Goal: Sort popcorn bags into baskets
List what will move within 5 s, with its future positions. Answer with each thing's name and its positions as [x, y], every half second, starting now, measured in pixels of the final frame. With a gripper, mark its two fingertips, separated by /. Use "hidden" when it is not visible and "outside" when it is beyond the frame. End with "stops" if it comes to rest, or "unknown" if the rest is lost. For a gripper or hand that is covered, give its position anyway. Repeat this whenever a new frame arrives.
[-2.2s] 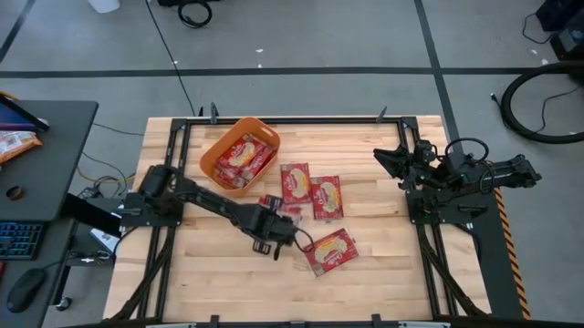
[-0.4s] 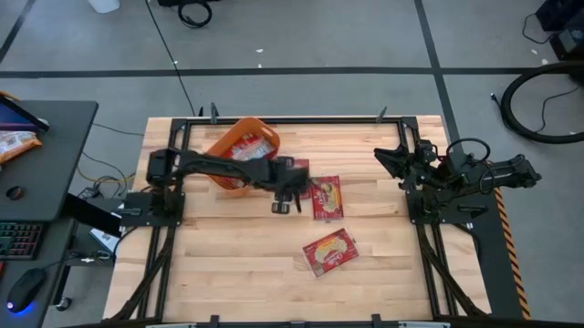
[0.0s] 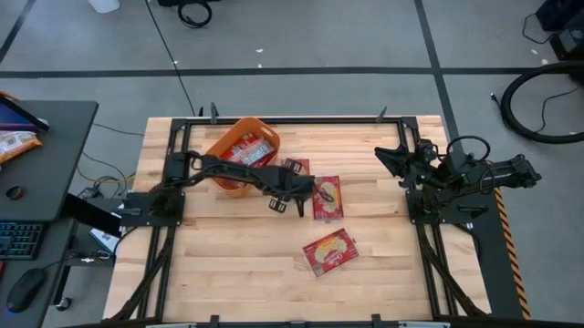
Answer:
red popcorn bag: [296, 179] [298, 195] [298, 200] [300, 201] [297, 198] [294, 181] [266, 164] [246, 151] [239, 148] stops
robot's left gripper: [293, 180]/[290, 189] [301, 212]/[298, 221] [298, 206]/[293, 214] [289, 201]/[283, 208] [285, 203]/[285, 203] [280, 188]/[280, 188] [247, 161]/[247, 162] [234, 158]/[235, 161] [253, 155]/[258, 161] [306, 182]/[308, 190] [322, 194]/[325, 201]
robot's right gripper: [376, 153]/[374, 149] [376, 152]/[375, 149] [376, 153]/[374, 150] [376, 153]/[374, 150] [376, 153]/[374, 150] [375, 154]/[374, 150] [375, 154]/[374, 150] [375, 155]/[374, 151] [373, 157]/[372, 154] [362, 166]/[362, 163] [372, 152]/[371, 148]

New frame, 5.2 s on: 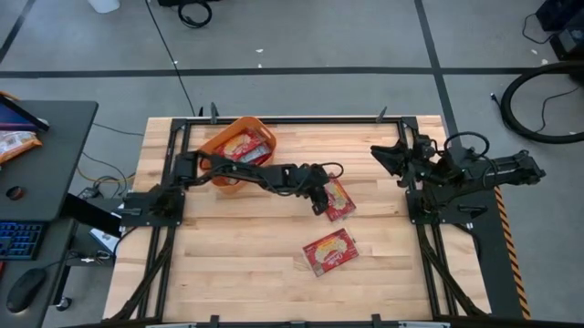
red popcorn bag: [332, 198] [317, 200] [311, 200] [311, 200] [309, 200] [300, 192] [274, 162] [247, 149] [235, 149] stops
robot's left gripper: [325, 189]/[329, 195] [305, 206]/[309, 211] [307, 206]/[309, 214] [314, 205]/[316, 218] [309, 204]/[310, 214] [302, 202]/[303, 203] [275, 174]/[276, 175] [244, 163]/[245, 164] [242, 150]/[243, 151] [247, 145]/[252, 151] [270, 151]/[274, 159]
robot's right gripper: [372, 152]/[371, 149] [372, 153]/[371, 149] [372, 153]/[371, 148] [373, 152]/[372, 148] [373, 152]/[373, 148] [373, 152]/[373, 148] [374, 148]/[374, 143] [374, 145]/[374, 141] [374, 145]/[374, 141] [373, 146]/[374, 142] [356, 177]/[355, 172]

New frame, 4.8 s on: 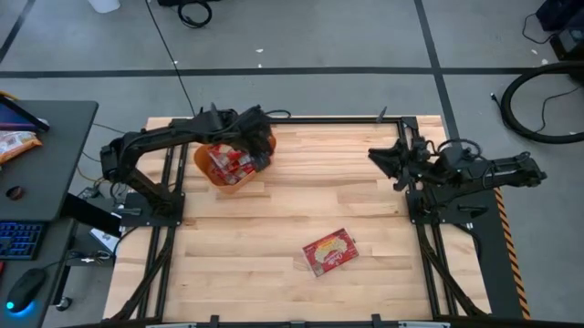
red popcorn bag: [330, 251] [330, 251] [330, 251] [330, 251] [330, 252] [330, 252] [329, 252] [322, 244] [316, 236] [311, 230] [303, 211]
robot's left gripper: [262, 145]/[266, 152] [275, 163]/[279, 171] [286, 169]/[290, 177] [273, 179]/[277, 187] [271, 186]/[274, 194] [269, 188]/[273, 196] [267, 188]/[271, 196] [263, 210]/[266, 219] [271, 224]/[274, 238] [286, 224]/[286, 243] [294, 224]/[295, 233]
robot's right gripper: [369, 156]/[369, 151] [344, 202]/[343, 196] [345, 238]/[342, 230] [344, 272]/[340, 263] [339, 270]/[334, 259] [340, 268]/[335, 258] [337, 265]/[335, 261] [330, 253]/[330, 253] [325, 238]/[325, 238] [315, 234]/[315, 234] [310, 222]/[310, 222]

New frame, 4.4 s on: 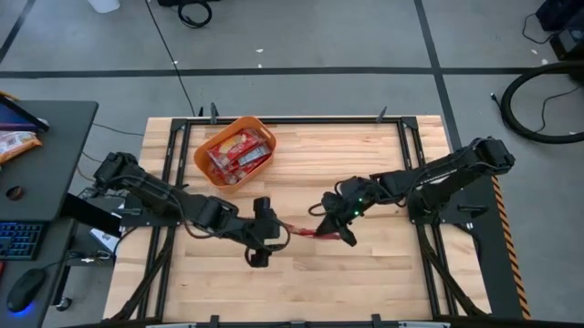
red popcorn bag: [313, 233] [305, 215] [296, 197] [279, 177] [249, 153] [235, 144] stops
robot's left gripper: [284, 225]/[284, 245] [292, 225]/[293, 238] [297, 215]/[297, 217] [263, 166]/[264, 168] [237, 143]/[238, 145] [231, 135]/[232, 137] [230, 133]/[238, 142] [231, 141]/[240, 145] [230, 148]/[235, 151] [225, 146]/[228, 148] [212, 147]/[215, 149]
robot's right gripper: [317, 236]/[317, 236] [310, 224]/[310, 224] [311, 208]/[309, 205] [315, 152]/[315, 148] [309, 149]/[310, 145] [308, 149]/[309, 145] [308, 150]/[309, 147] [309, 157]/[309, 153] [310, 163]/[309, 159] [329, 143]/[328, 139] [345, 140]/[344, 136]

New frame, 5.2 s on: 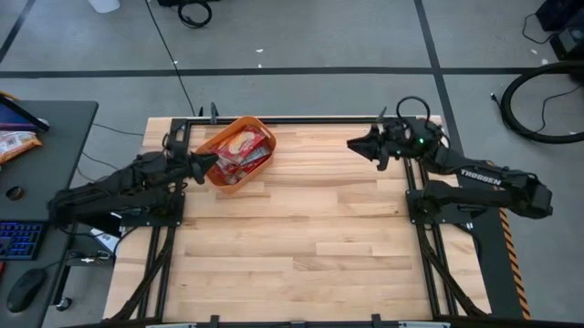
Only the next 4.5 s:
robot's left gripper: [217, 152]/[219, 155] [213, 157]/[215, 159] [208, 155]/[210, 156] stops
robot's right gripper: [348, 146]/[347, 143] [366, 152]/[364, 151] [366, 157]/[366, 157] stops

